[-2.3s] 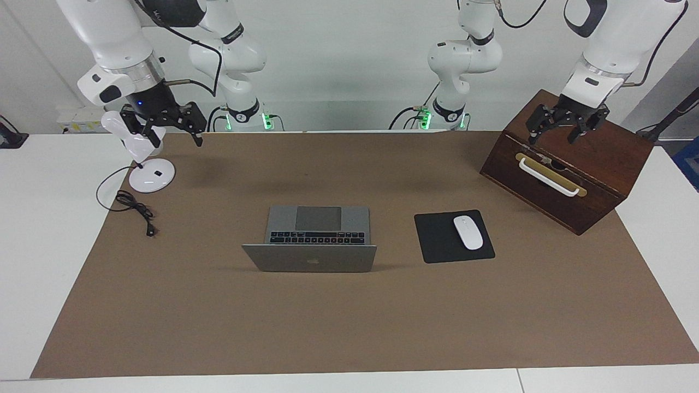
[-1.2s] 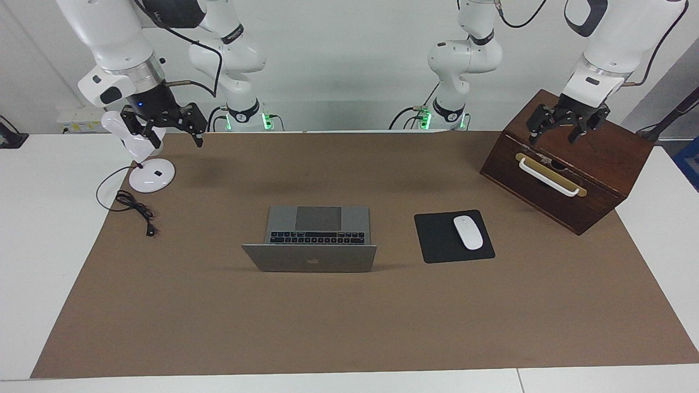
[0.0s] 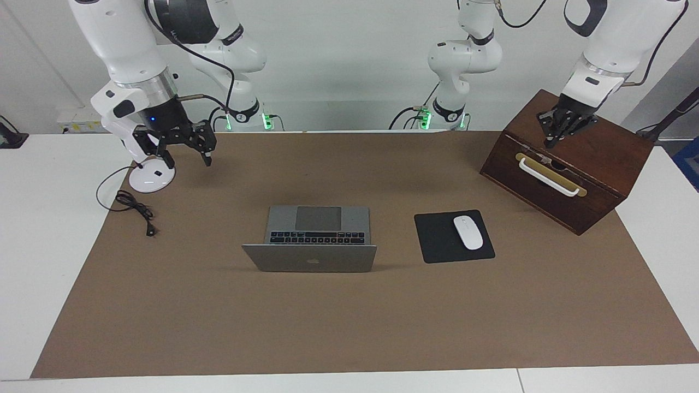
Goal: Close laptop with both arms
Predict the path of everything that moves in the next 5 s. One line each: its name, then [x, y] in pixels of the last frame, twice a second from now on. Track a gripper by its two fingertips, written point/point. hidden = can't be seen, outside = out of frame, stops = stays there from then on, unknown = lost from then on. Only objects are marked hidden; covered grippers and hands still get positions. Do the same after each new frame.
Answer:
robot's left gripper: [550, 144]/[550, 144] [553, 151]/[553, 151] [537, 157]/[538, 157] [488, 166]/[488, 167] [447, 166]/[447, 166] [409, 161]/[409, 161] [385, 167]/[386, 167] [367, 184]/[367, 184] [362, 190]/[362, 190] [360, 199]/[360, 199] [357, 207]/[357, 207]
robot's right gripper: [172, 166]/[208, 164] [192, 173]/[203, 172] [201, 192]/[201, 192] [215, 226]/[216, 225] [233, 248]/[233, 248] [260, 265]/[261, 265] [267, 271]/[267, 271] [270, 274]/[270, 274] [272, 274]/[272, 274] stops

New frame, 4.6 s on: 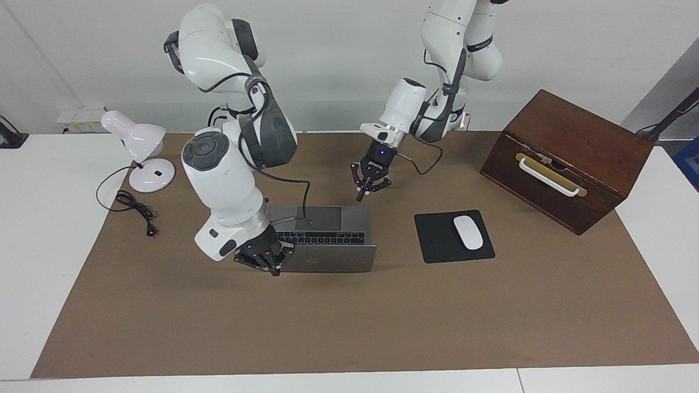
robot's left gripper: [359, 201]/[359, 202] [357, 208]/[358, 208] [358, 212]/[359, 212] [358, 216]/[358, 217] stops
robot's right gripper: [275, 273]/[276, 273] [276, 273]/[276, 273] [276, 273]/[276, 273] [276, 273]/[276, 273] [277, 272]/[277, 272] [279, 268]/[279, 268] [289, 254]/[289, 254] [298, 250]/[298, 250] [305, 246]/[305, 246] stops

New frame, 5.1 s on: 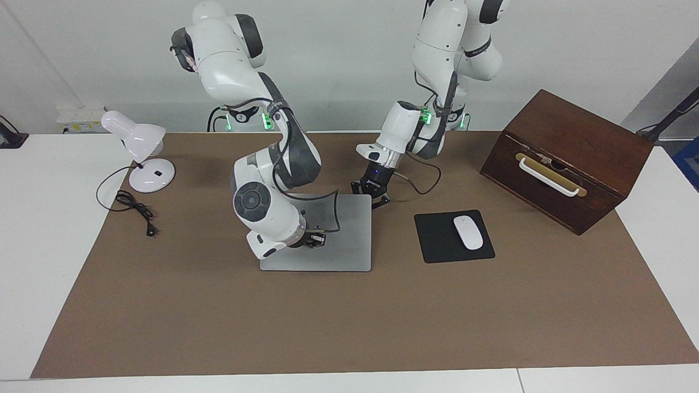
robot's left gripper: [359, 218]/[360, 218] [359, 218]/[360, 218] [359, 218]/[360, 218] [359, 218]/[360, 218] [360, 219]/[361, 219] [367, 219]/[367, 219] [373, 197]/[374, 197] [392, 170]/[392, 170] [428, 138]/[429, 138] [485, 128]/[493, 129] [501, 121]/[535, 124]
robot's right gripper: [310, 246]/[310, 246] [311, 247]/[311, 247] [313, 246]/[313, 246] [311, 244]/[311, 244] [303, 240]/[303, 240] [284, 231]/[285, 231] [270, 216]/[270, 216] [250, 200]/[250, 200] [239, 180]/[239, 180] [224, 173]/[239, 172] [206, 171]/[244, 168]

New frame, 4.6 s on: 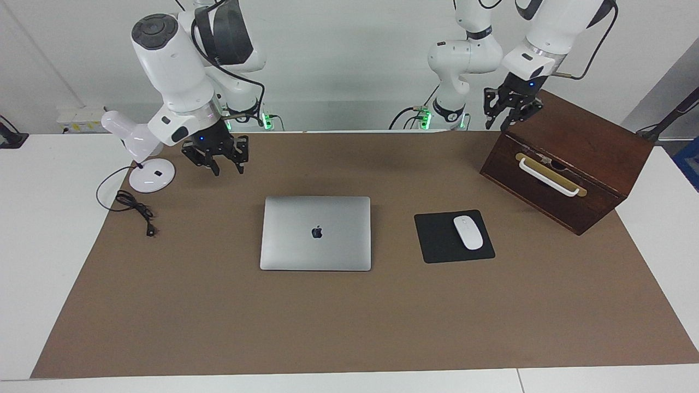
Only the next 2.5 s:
robot's left gripper: [490, 127]/[502, 129] [503, 121]/[537, 125] [527, 127]/[561, 129] [530, 142]/[564, 143] [539, 133]/[576, 132] [538, 135]/[575, 133]
robot's right gripper: [219, 173]/[240, 172] [205, 171]/[242, 168] [195, 166]/[233, 164] [186, 158]/[226, 156] [162, 151]/[203, 152] [151, 142]/[191, 143]

